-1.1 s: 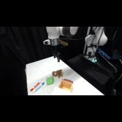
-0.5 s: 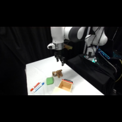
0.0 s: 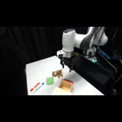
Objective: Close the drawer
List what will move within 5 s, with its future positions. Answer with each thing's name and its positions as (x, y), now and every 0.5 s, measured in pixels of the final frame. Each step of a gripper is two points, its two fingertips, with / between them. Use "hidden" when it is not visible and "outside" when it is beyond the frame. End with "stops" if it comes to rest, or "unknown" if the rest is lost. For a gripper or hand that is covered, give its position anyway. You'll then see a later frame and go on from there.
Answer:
wooden drawer with red front and black handle: (66, 86) (66, 86) (66, 86) (66, 86) (66, 86) (66, 86) (66, 87) (64, 91) (63, 94) stops
black two-finger gripper: (63, 68)/(70, 72) (66, 73)/(74, 76) (69, 77)/(77, 80) (68, 80)/(77, 83) (68, 82)/(76, 85) (66, 83)/(75, 87) (65, 85)/(74, 88) (64, 88)/(74, 92) (63, 92)/(73, 96) (63, 91)/(73, 95) (63, 87)/(73, 91)

